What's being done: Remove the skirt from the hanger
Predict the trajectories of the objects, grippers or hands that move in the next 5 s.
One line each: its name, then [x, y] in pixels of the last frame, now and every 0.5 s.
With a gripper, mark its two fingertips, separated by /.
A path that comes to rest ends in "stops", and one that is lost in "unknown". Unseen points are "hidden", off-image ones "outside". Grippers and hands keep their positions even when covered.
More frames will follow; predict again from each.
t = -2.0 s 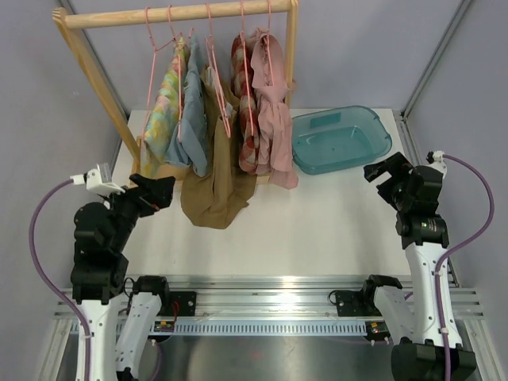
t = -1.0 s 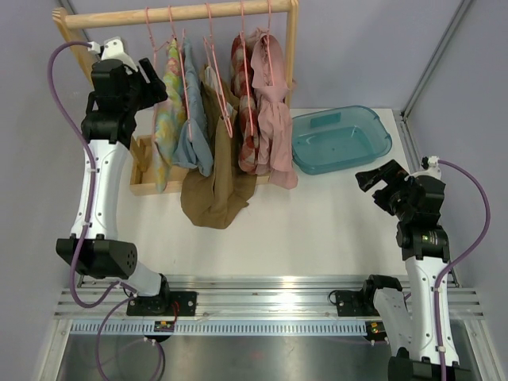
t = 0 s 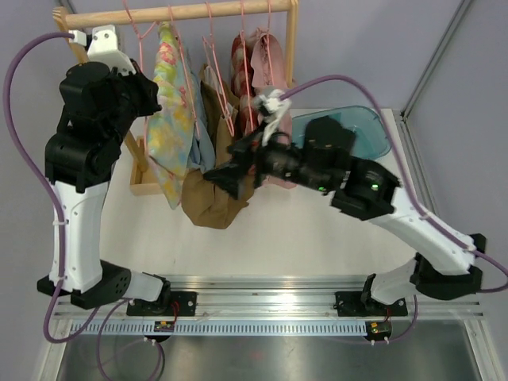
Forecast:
pastel floral skirt: [171, 121] [160, 136] [162, 140] [177, 171] [207, 237] [308, 187] [358, 107] [331, 128] [324, 135] stops
pink wire hanger: [148, 62] [132, 89] [135, 98] [135, 103] [126, 111] [137, 148] [144, 177] [137, 161] [141, 80] [141, 70] [142, 74]
robot's left gripper: [155, 85]/[156, 84] [142, 114]/[143, 114] [149, 120]/[149, 120] [150, 124]/[150, 123] [134, 124]/[134, 124] [146, 164]/[146, 164] [150, 186]/[151, 186] [145, 181]/[146, 181] [147, 88]/[147, 88] [152, 84]/[152, 84] [138, 94]/[161, 86]
robot's right gripper: [205, 171]/[228, 147] [163, 198]/[187, 174] [149, 193]/[171, 172] [165, 191]/[165, 191] [236, 257]/[236, 257] [328, 133]/[328, 133] [376, 18]/[376, 18] [331, 108]/[359, 115] [333, 154]/[357, 164] [335, 176]/[358, 183] [334, 179]/[357, 186]

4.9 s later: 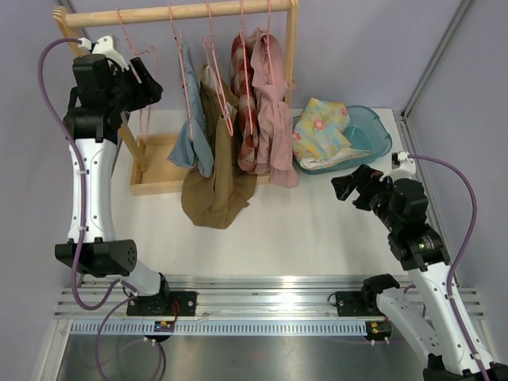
blue denim skirt: [191, 117] [191, 117] [191, 117] [184, 128] [169, 148] [166, 154] [167, 148] [179, 141] [239, 184] [297, 157] [343, 87]
pink wire hanger: [183, 70] [183, 70] [183, 70] [176, 71] [163, 73] [161, 79] [161, 74] [163, 62] [145, 75] [150, 108] [171, 141]
robot's left gripper: [141, 94]/[160, 88] [155, 84]/[177, 81] [182, 99]/[198, 96] [190, 98]/[190, 98] [156, 91]/[156, 91] [157, 101]/[157, 101] [156, 96]/[156, 96] [152, 78]/[152, 78] [122, 94]/[122, 94] [159, 143]/[159, 143] [159, 160]/[160, 160]
robot's right gripper: [333, 179]/[357, 186] [333, 182]/[357, 189] [334, 185]/[359, 192] [331, 188]/[355, 192] [262, 156]/[285, 146] [162, 171]/[189, 153] [170, 165]/[170, 165] [189, 170]/[189, 170] [266, 202]/[266, 202] [339, 118]/[340, 118] [409, 24]/[409, 24]

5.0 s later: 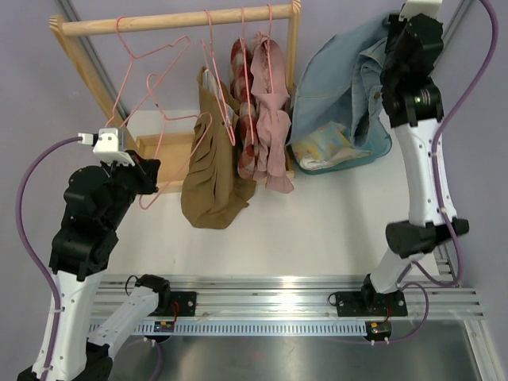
blue denim skirt: [343, 86] [343, 112] [344, 129] stops
brown pleated skirt: [217, 161] [217, 161] [217, 161] [217, 161] [217, 161] [217, 161] [217, 161] [217, 161] [218, 151] [211, 162] [208, 167]
pink wire hanger: [144, 71] [144, 71] [139, 72] [120, 73] [114, 73] [110, 75] stops
pink wire hanger: [171, 143] [168, 103] [161, 70] [126, 70] [134, 70] [125, 74] [129, 70] [127, 71] stops
pink wire hanger: [217, 78] [217, 77] [217, 76] [217, 71] [217, 70] [217, 70] [217, 70] [215, 70] [198, 64] [187, 68] [196, 80]
robot's left gripper: [159, 160]/[160, 160] [160, 138]/[160, 138] [154, 85]/[154, 85] [126, 93]/[127, 93] [108, 98]/[145, 90] [195, 94]/[227, 95] [205, 76]/[227, 75] [218, 73]/[219, 73] [204, 65]/[204, 65] [180, 59]/[180, 59] [198, 79]/[198, 79]
robot's right gripper: [411, 23]/[411, 23] [325, 141]/[352, 146] [315, 171]/[342, 176] [314, 172]/[339, 176] [315, 173]/[340, 177] [318, 174]/[343, 179] [320, 179]/[346, 184] [320, 180]/[346, 185] [308, 168]/[334, 170] [195, 147]/[222, 133] [191, 161]/[191, 161]

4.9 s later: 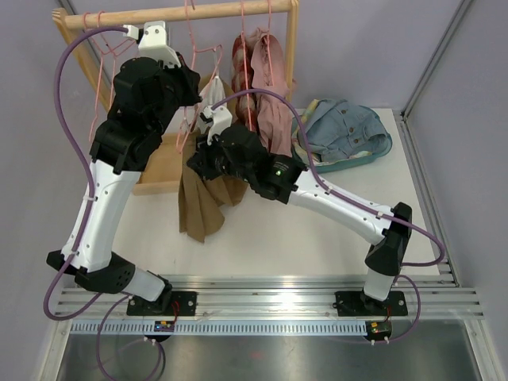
brown pleated skirt: [210, 161] [203, 193] [202, 193] [212, 203] [218, 205] [243, 210] [307, 168] [330, 138] [332, 134] [335, 137] [335, 137]
pink wire hanger: [109, 73] [111, 73] [113, 73] [113, 73] [118, 72] stops
pink wire hanger: [196, 75] [197, 100] [196, 100] [180, 142] [169, 183] [172, 186] [177, 181] [181, 182] [182, 161] [171, 97] [155, 66]
robot's left gripper: [197, 75]/[197, 75] [198, 95]/[198, 95] [199, 87]/[200, 87] [179, 124]/[180, 124] [183, 202]/[183, 202] [168, 179]/[168, 179] [182, 177]/[182, 177] [184, 180]/[184, 180] [190, 176]/[190, 176] [181, 97]/[181, 97] [157, 69]/[157, 69]
robot's right gripper: [188, 163]/[193, 160] [182, 187]/[182, 187] [191, 218]/[191, 218] [207, 205]/[207, 205] [215, 166]/[215, 166] [280, 220]/[280, 220] [341, 111]/[341, 111] [387, 3]/[387, 3] [309, 125]/[331, 131] [283, 158]/[308, 163] [269, 218]/[294, 216]

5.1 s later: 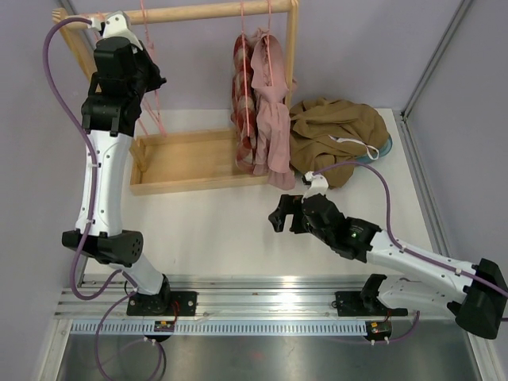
red plaid skirt: [245, 105] [245, 105] [245, 105] [245, 103] [232, 127] [209, 130] [212, 133] [208, 133] [208, 133] [202, 131] [211, 155]
pink wire hanger: [121, 71] [121, 71] [118, 71] [114, 73] [112, 73] [109, 73] stops
pink wire hanger: [133, 70] [133, 70] [130, 71] [126, 73] stops
pink wire hanger: [247, 67] [247, 67] [247, 67] [245, 67] [238, 64] [205, 68] [199, 74] [193, 75] [189, 75] [185, 73] [191, 86]
robot's left gripper: [157, 69]/[158, 69] [159, 76]/[173, 72] [213, 75]/[230, 74] [245, 88]/[253, 87] [243, 83]/[243, 83] [198, 79]/[198, 79] [199, 92]/[199, 92] [192, 94]/[192, 94] [188, 91]/[188, 91] [186, 91]/[186, 91] [184, 100]/[185, 100]
robot's right gripper: [270, 216]/[296, 215] [276, 216]/[302, 214] [280, 215]/[306, 214] [286, 218]/[313, 217] [286, 216]/[313, 214] [223, 158]/[253, 147] [182, 186]/[211, 169] [187, 186]/[217, 171] [196, 202]/[225, 186] [209, 194]/[209, 194] [227, 246]/[227, 246]

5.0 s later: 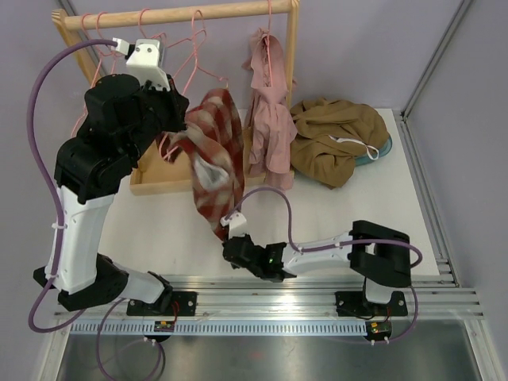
red plaid skirt: [212, 157] [241, 212] [312, 182] [361, 149] [361, 109] [352, 122] [348, 132] stops
pink ruffled skirt: [270, 111] [279, 109] [271, 102] [267, 99] [274, 107] [271, 110] stops
pink wire hanger: [107, 73] [110, 73] [110, 73] [110, 73] [110, 73] [110, 73] [110, 71] [109, 70] [111, 71] [115, 71] [117, 71]
pink wire hanger: [123, 73] [125, 71] [125, 72] [125, 73] [125, 73] [125, 73] [124, 71] [123, 70] [124, 71] [130, 70] [134, 70]
pink wire hanger: [191, 87] [167, 78] [182, 112] [193, 140] [196, 150] [190, 92] [182, 61] [187, 70] [187, 69] [190, 67] [192, 67]
robot's left gripper: [185, 99]/[185, 99] [158, 84]/[158, 84] [177, 132]/[178, 132] [184, 158]/[184, 158] [190, 165]/[190, 165] [183, 104]/[183, 104] [185, 63]/[185, 63] [183, 88]/[186, 88] [185, 84]/[219, 81] [245, 68]/[270, 68] [267, 71]/[285, 70]
robot's right gripper: [229, 249]/[229, 249] [246, 255]/[246, 255] [343, 155]/[343, 155] [403, 40]/[403, 40] [358, 42]/[358, 42] [313, 146]/[333, 156] [311, 196]/[333, 200] [323, 201]/[346, 203] [325, 205]/[348, 206] [328, 207]/[351, 208] [330, 208]/[353, 209]

